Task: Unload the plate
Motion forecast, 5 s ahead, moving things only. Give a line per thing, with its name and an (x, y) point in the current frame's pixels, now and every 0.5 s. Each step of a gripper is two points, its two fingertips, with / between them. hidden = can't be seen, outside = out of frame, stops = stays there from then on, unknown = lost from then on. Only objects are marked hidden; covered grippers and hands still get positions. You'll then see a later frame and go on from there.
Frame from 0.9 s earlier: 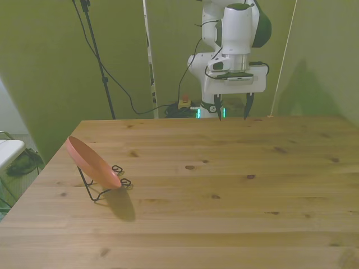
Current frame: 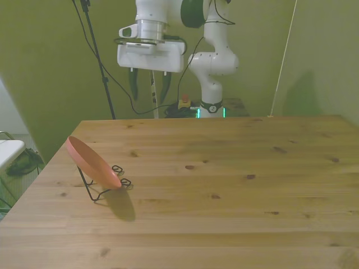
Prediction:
orange plate: (93, 163) (93, 163) (93, 163) (93, 163) (93, 163) (93, 163) (92, 164) (91, 166) (101, 151) (151, 141) (182, 147)
gripper: (141, 97)/(164, 100) (112, 95)/(137, 100) (60, 113)/(89, 120) (46, 125)/(78, 133) (51, 140)/(83, 146) (54, 143)/(84, 147) (54, 144)/(83, 148) (66, 146)/(69, 146) (67, 139)/(67, 139) (127, 120)/(127, 120) (159, 145)/(159, 145)

